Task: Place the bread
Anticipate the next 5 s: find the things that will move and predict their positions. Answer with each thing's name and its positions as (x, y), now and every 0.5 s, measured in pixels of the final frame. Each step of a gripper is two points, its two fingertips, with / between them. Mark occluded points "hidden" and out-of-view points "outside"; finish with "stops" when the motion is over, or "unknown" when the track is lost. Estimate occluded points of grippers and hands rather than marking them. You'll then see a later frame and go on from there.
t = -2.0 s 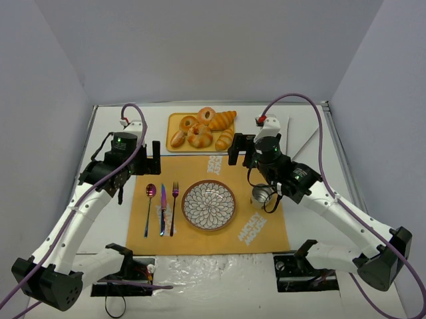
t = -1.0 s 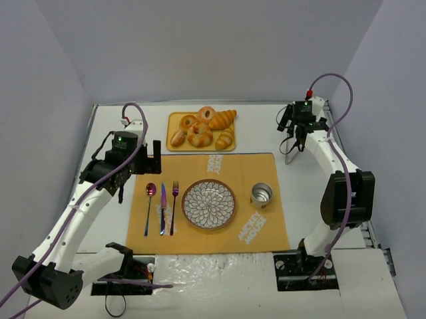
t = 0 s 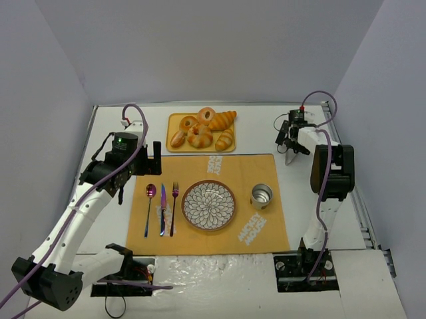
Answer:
metal tongs: (296, 140) (296, 140) (296, 142) (295, 130) (268, 128) (237, 137) (219, 144) (212, 141) stops
right gripper: (278, 143)/(308, 154) (281, 142)/(308, 153) (287, 144)/(301, 153) (286, 137)/(299, 142) (260, 137)/(275, 136) (234, 147)/(248, 139) (218, 155)/(232, 146) (210, 153)/(225, 143) (210, 152)/(225, 142) (212, 151)/(225, 142) (214, 150)/(224, 144)

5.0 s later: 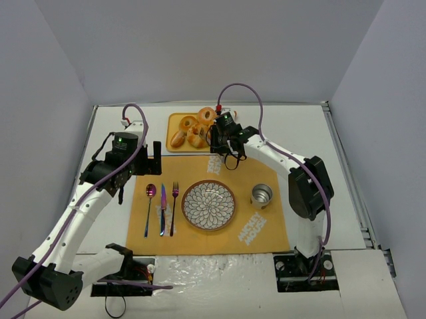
metal tongs: (214, 142) (217, 138) (216, 164) (224, 194) (222, 204) (224, 195) (232, 168) (232, 142) (229, 145) (228, 146) (231, 142)
large round twisted bread: (199, 136) (200, 126) (190, 153) (197, 184) (198, 198) stops
right gripper: (214, 150)/(224, 144) (218, 147)/(228, 140) (218, 176)/(227, 166) (227, 203)/(235, 192) (224, 214)/(233, 201) (223, 207)/(235, 193) (227, 180)/(243, 172) (226, 152)/(243, 148) (221, 153)/(239, 149) (222, 154)/(236, 150) (226, 152)/(240, 148)

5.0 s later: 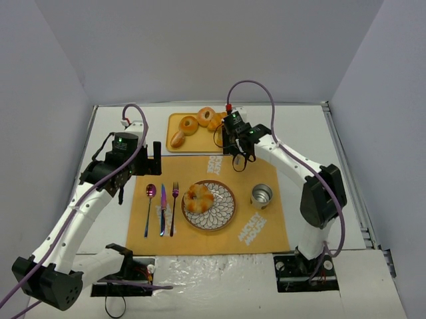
metal tongs: (231, 142) (238, 150) (235, 187) (236, 203) (239, 206) (240, 205) (242, 201) (250, 175) (291, 141) (297, 130) (297, 137)
small striped croissant: (225, 132) (227, 138) (218, 175) (220, 193) (224, 195) (225, 196) stops
right gripper: (226, 152)/(240, 148) (238, 160)/(250, 154) (238, 199)/(248, 188) (239, 215)/(248, 203) (240, 216)/(249, 205) (240, 215)/(251, 204) (239, 213)/(253, 201) (245, 190)/(263, 182) (279, 149)/(299, 151) (284, 138)/(304, 145) (285, 141)/(308, 150)

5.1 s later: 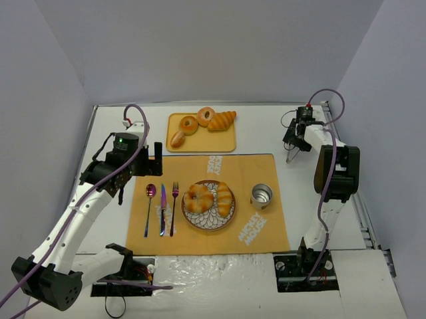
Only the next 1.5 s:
right gripper: (285, 141)/(308, 150) (281, 144)/(309, 154) (274, 136)/(297, 145) (255, 140)/(272, 144)

